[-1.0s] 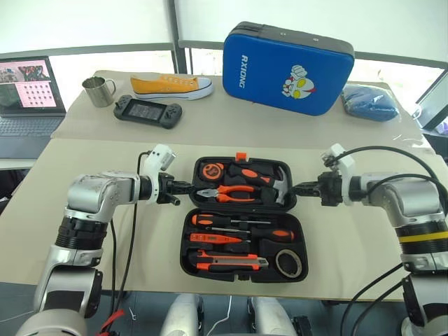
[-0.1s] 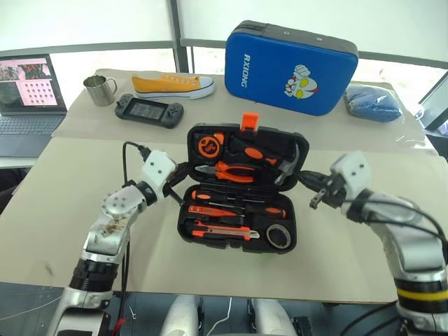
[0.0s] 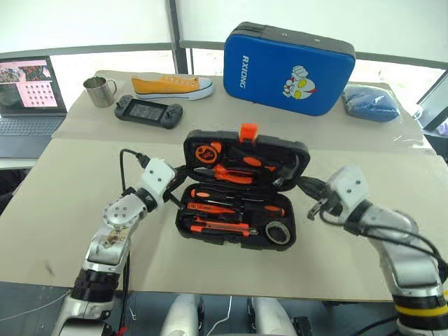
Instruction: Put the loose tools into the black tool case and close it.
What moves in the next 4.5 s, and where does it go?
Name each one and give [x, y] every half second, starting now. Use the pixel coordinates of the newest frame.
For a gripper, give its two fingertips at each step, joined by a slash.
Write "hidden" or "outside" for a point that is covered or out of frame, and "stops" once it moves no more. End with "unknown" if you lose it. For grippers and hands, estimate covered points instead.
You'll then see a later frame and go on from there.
black tool case: [240, 190] [234, 218] [234, 218] [243, 215] [247, 213] [245, 213] [244, 213] [242, 212] [237, 209] [237, 209]
left gripper: [190, 167]/[190, 170] [143, 180]/[159, 191] [167, 158]/[175, 169] [191, 178]/[195, 184] [222, 178]/[223, 180] [249, 210]/[249, 214] [250, 208]/[250, 212] [253, 207]/[253, 210] [255, 206]/[255, 209] [181, 185]/[187, 208]
right gripper: [296, 178]/[296, 181] [311, 208]/[300, 223] [290, 264]/[288, 276] [285, 243]/[284, 249] [282, 230]/[282, 232] [272, 238]/[273, 240] [264, 241]/[264, 243] [266, 239]/[266, 241] [265, 227]/[265, 230] [321, 218]/[316, 246]

